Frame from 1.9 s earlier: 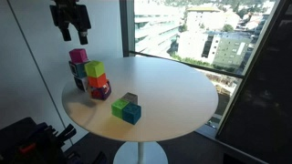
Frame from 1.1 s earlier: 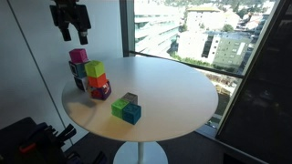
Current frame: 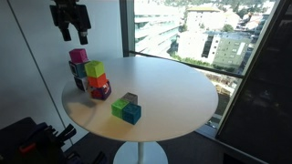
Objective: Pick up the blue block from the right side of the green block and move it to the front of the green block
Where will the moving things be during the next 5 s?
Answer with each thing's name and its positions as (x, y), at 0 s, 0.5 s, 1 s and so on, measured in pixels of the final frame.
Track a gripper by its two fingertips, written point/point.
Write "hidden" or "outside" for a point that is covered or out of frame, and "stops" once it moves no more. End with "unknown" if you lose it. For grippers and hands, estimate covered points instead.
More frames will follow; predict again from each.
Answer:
gripper: (84, 45)/(68, 42) (85, 46)/(70, 43) (94, 50)/(79, 46) (104, 58)/(89, 52) (115, 68)/(99, 60) (132, 72)/(114, 66) (143, 72)/(124, 66) (143, 72)/(125, 66) (143, 77)/(124, 71) (148, 87)/(130, 80) (151, 96)/(134, 88)

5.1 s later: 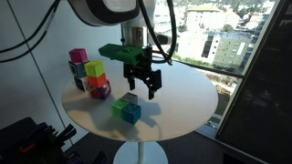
gripper: (150, 99)/(133, 90) (149, 107)/(132, 98) (152, 111)/(135, 101) (154, 111)/(137, 103) (156, 111)/(139, 103) (156, 112)/(139, 103) (155, 112)/(139, 104) (154, 113)/(138, 105) (154, 115)/(138, 106) (152, 118)/(136, 108) (149, 120)/(133, 110)

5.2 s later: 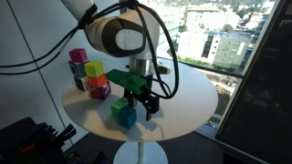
gripper: (148, 120)/(132, 109) (144, 121)/(128, 110) (142, 122)/(126, 110) (145, 120)/(129, 108) (146, 116)/(129, 104) (142, 114)/(124, 103) (137, 111)/(116, 102) (137, 109)/(115, 101) (136, 112)/(114, 103) (134, 116)/(113, 107) (134, 117)/(112, 109)

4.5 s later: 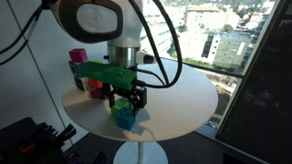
gripper: (134, 116)/(113, 107) (133, 117)/(112, 109) (133, 119)/(112, 111) (132, 122)/(111, 113) (132, 124)/(112, 116) (133, 125)/(113, 117) (135, 125)/(114, 117) (132, 126)/(118, 120) (133, 125)/(120, 120) (134, 124)/(122, 118) (130, 120)/(118, 113)

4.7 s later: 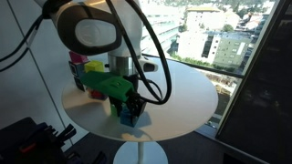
blue block: (129, 116) (122, 114) (114, 112) (106, 111) (101, 115) (102, 114) (103, 115) (104, 117) (106, 118) (108, 119) (110, 118)
gripper: (132, 122)/(120, 116) (126, 118)/(115, 111) (116, 116)/(105, 108) (107, 116)/(96, 109) (101, 120)/(90, 112) (102, 120)/(92, 113) (104, 120)/(93, 113) (104, 123)/(94, 116) (106, 125)/(96, 118) (108, 125)/(98, 118) (109, 125)/(100, 118)

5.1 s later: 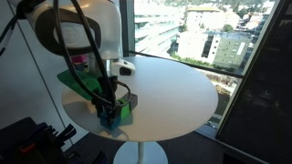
gripper: (110, 125)/(101, 118) (112, 124)/(103, 117) (111, 124)/(103, 117) (111, 123)/(102, 116) (110, 122)/(102, 115) (111, 123)/(101, 114) (113, 122)/(100, 111) (117, 118)/(104, 107) (120, 111)/(106, 101) (122, 102)/(107, 93) (120, 91)/(105, 82)

